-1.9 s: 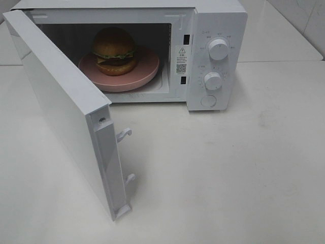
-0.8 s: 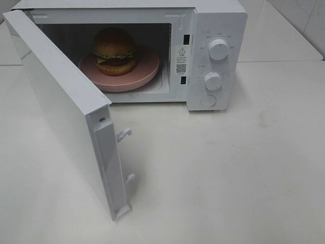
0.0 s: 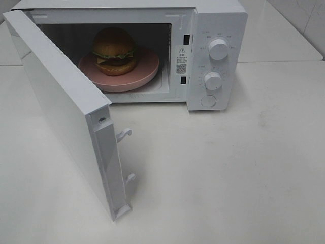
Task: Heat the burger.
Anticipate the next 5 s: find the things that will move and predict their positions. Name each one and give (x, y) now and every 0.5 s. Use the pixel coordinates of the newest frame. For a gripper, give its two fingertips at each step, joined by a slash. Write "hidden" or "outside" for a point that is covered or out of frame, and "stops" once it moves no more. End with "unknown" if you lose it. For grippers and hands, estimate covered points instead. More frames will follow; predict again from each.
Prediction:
white microwave door: (66, 107) (66, 107) (66, 107) (66, 107) (66, 107) (66, 107) (66, 107) (69, 104) (84, 90) (99, 75) (108, 66)
left gripper: outside outside outside outside outside outside outside (16, 76)/(18, 80) (50, 66)/(52, 70) (83, 56)/(86, 59) (113, 49)/(116, 52)

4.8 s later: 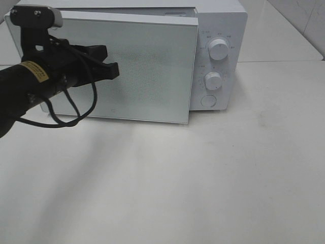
left gripper: (104, 50)/(106, 53) (127, 48)/(130, 51) (151, 47)/(154, 50) (149, 50)/(152, 53) (163, 99)/(165, 102) (145, 140)/(145, 144) (75, 133)/(74, 137) outside outside outside outside

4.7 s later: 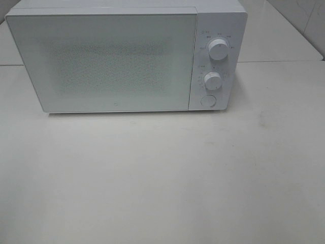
right gripper: outside outside outside outside outside outside outside outside (307, 57)/(324, 55) (287, 79)/(314, 77) (258, 92)/(290, 92)

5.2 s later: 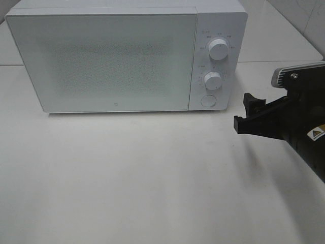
right gripper: (247, 98)/(281, 98) (232, 100)/(266, 100) (221, 103)/(255, 103) (212, 95)/(245, 94) (202, 86)/(235, 86) (198, 83)/(230, 83) (198, 81)/(229, 81) (197, 78)/(228, 79) (201, 78)/(224, 79) (204, 78)/(222, 79) (205, 76)/(221, 82)

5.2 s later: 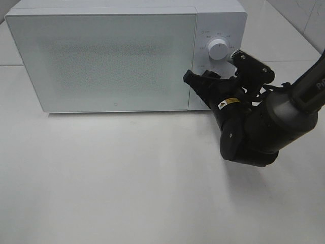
right gripper: (206, 74)/(220, 84) (210, 73)/(215, 88) (213, 72)/(210, 89) (214, 72)/(208, 89) (214, 72)/(208, 89) (212, 70)/(206, 92) (209, 69)/(204, 95) (207, 75)/(200, 97) (209, 87)/(205, 102) (239, 105)/(244, 108) (277, 117)/(281, 117)

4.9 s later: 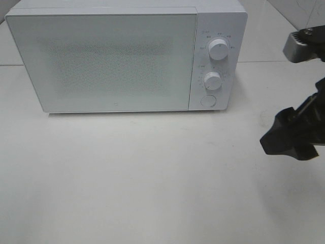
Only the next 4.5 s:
right gripper: (277, 117)/(281, 117) outside outside outside outside outside outside outside outside (305, 45)/(307, 39)

